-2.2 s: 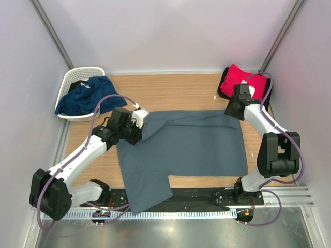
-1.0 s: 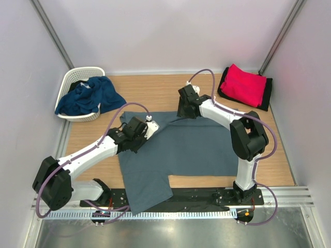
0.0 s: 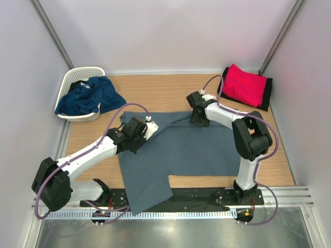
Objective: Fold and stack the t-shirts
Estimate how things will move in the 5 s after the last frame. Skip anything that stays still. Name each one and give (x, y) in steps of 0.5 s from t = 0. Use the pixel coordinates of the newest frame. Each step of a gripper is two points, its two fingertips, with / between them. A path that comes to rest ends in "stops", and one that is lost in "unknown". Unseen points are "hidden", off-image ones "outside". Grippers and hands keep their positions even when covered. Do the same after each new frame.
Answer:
robot's left gripper: (136, 145)/(136, 146) (136, 146)/(137, 146) (137, 146)/(137, 146) (137, 146)/(137, 146) (137, 145)/(137, 146) (137, 145)/(137, 145) (136, 142)/(142, 148) (149, 118)/(163, 123) (148, 124)/(158, 125) (149, 125)/(159, 125) (155, 127)/(157, 127)
robot's right gripper: (196, 123)/(204, 125) (203, 122)/(210, 124) (207, 123)/(213, 125) (212, 123)/(212, 123) (214, 126)/(214, 126) (214, 127)/(215, 127) (212, 128)/(221, 129) (230, 123)/(241, 128) (242, 132)/(251, 139) stops

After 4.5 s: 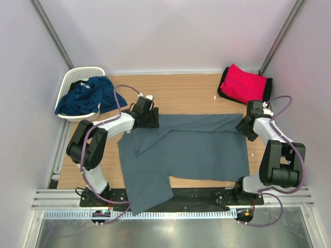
robot's left gripper: (150, 126)/(159, 125) (155, 127)/(157, 127) (159, 131)/(159, 131) (163, 139)/(163, 139) (168, 144)/(168, 144) (168, 146)/(168, 146) (168, 146)/(169, 146) (168, 146)/(169, 146) (168, 146)/(168, 146) (170, 146)/(170, 146) (175, 147)/(186, 151)
robot's right gripper: (240, 132)/(248, 138) (241, 132)/(248, 138) (241, 132)/(249, 139) (241, 132)/(248, 138) (239, 131)/(244, 135) (241, 132)/(243, 134) (245, 130)/(246, 130) (247, 130)/(247, 130) (249, 128)/(249, 128) (250, 130)/(250, 130) (250, 133)/(250, 133)

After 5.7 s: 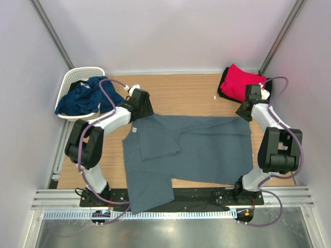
grey-blue t-shirt: (182, 154) (182, 153) (180, 150) (179, 149) (178, 148) (178, 143) (178, 138) stops
robot's left gripper: (140, 115)/(151, 112) (136, 119)/(143, 116) (133, 118)/(140, 115) (128, 108)/(138, 105) (133, 117)/(141, 114) (131, 113)/(137, 109) (127, 113)/(137, 108) (129, 166)/(139, 159) (129, 185)/(140, 179) (132, 194)/(142, 187) (137, 193)/(138, 192)
robot's right gripper: (240, 115)/(245, 118) (237, 121)/(241, 123) (236, 114)/(240, 116) (229, 99)/(234, 102) (223, 114)/(227, 116) (222, 110)/(226, 112) (219, 106)/(230, 111) (229, 135)/(243, 144) (233, 142)/(247, 152) (240, 142)/(253, 153) (244, 144)/(255, 157)

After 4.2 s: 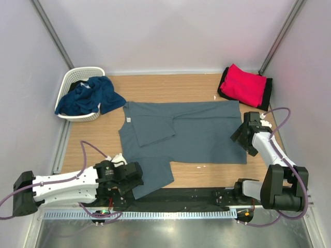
grey-blue t-shirt: (178, 138) (178, 138) (178, 138) (178, 138) (178, 137) (178, 137) (179, 136) (180, 134) (182, 128) (182, 124) (182, 122)
robot's left gripper: (131, 190)/(142, 183) (132, 194)/(142, 188) (138, 192)/(138, 192) (138, 188)/(138, 188) (135, 185)/(135, 185) (133, 184)/(133, 184) (132, 174)/(132, 174) (130, 154)/(130, 154) (127, 129)/(127, 129) (131, 112)/(131, 112) (135, 105)/(136, 105)
robot's right gripper: (236, 142)/(249, 152) (242, 142)/(254, 154) (244, 146)/(255, 159) (244, 152)/(253, 162) (244, 156)/(251, 165) (244, 155)/(247, 161) (245, 156)/(245, 156) (247, 151)/(247, 151) (246, 141)/(246, 141) (247, 133)/(247, 134) (245, 131)/(245, 131)

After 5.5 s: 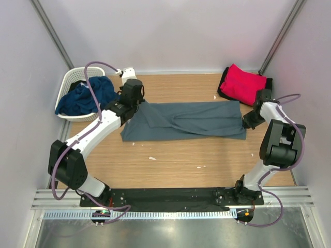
grey-blue t-shirt: (182, 120) (181, 118) (181, 118) (181, 118) (181, 118) (181, 118) (181, 118) (181, 119) (182, 120) (183, 125) (184, 131)
robot's left gripper: (136, 93)/(136, 93) (139, 86)/(139, 86) (140, 89)/(140, 89) (141, 89)/(141, 89) (140, 89)/(140, 89) (139, 89)/(139, 89) (139, 89)/(139, 89) (138, 88)/(138, 88) (126, 89)/(126, 89) (126, 123)/(126, 123) (121, 140)/(122, 140)
robot's right gripper: (244, 127)/(245, 127) (243, 124)/(243, 124) (240, 119)/(245, 124) (242, 113)/(248, 119) (241, 125)/(243, 127) (239, 126)/(245, 132) (242, 127)/(243, 128) (244, 120)/(244, 120) (248, 120)/(248, 120) (248, 138)/(248, 138) (252, 153)/(252, 153)

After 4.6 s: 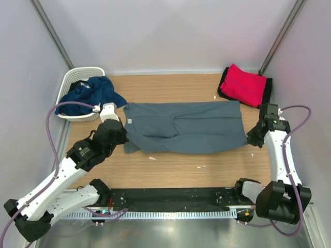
robot's left gripper: (125, 130)/(126, 130) (120, 142)/(120, 142) (124, 123)/(124, 123) (129, 110)/(130, 110) (134, 102)/(134, 102) (133, 99)/(133, 99) (135, 99)/(135, 99) (138, 100)/(138, 100) (128, 101)/(146, 98) (125, 137)/(140, 129) (123, 142)/(134, 133)
robot's right gripper: (250, 143)/(250, 143) (253, 154)/(253, 154) (249, 145)/(249, 145) (246, 135)/(246, 135) (246, 129)/(246, 129) (246, 123)/(246, 123) (244, 126)/(244, 126) (244, 124)/(244, 124) (239, 107)/(253, 116) (167, 111)/(177, 107) (150, 128)/(157, 123)

